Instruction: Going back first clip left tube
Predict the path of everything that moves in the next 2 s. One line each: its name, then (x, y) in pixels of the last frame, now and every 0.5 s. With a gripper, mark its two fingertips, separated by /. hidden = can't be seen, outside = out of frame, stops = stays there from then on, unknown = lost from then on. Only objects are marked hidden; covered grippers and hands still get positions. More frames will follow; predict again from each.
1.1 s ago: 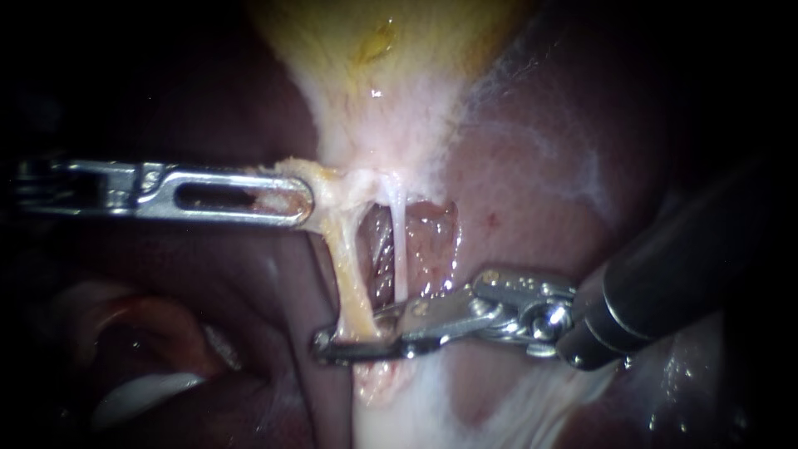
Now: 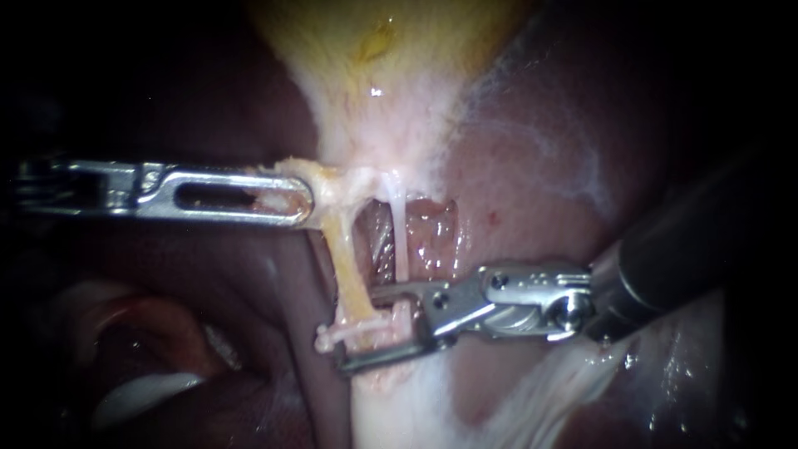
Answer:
left gripper (fenestrated forceps): (312, 203)/(307, 197) (312, 203)/(307, 197) (312, 203)/(307, 197) (342, 208)/(337, 201) (373, 212)/(368, 205)
right gripper (clip applier): (343, 301)/(340, 367) (406, 261)/(408, 338) (476, 218)/(481, 299) (479, 219)/(485, 300) (482, 221)/(488, 300)

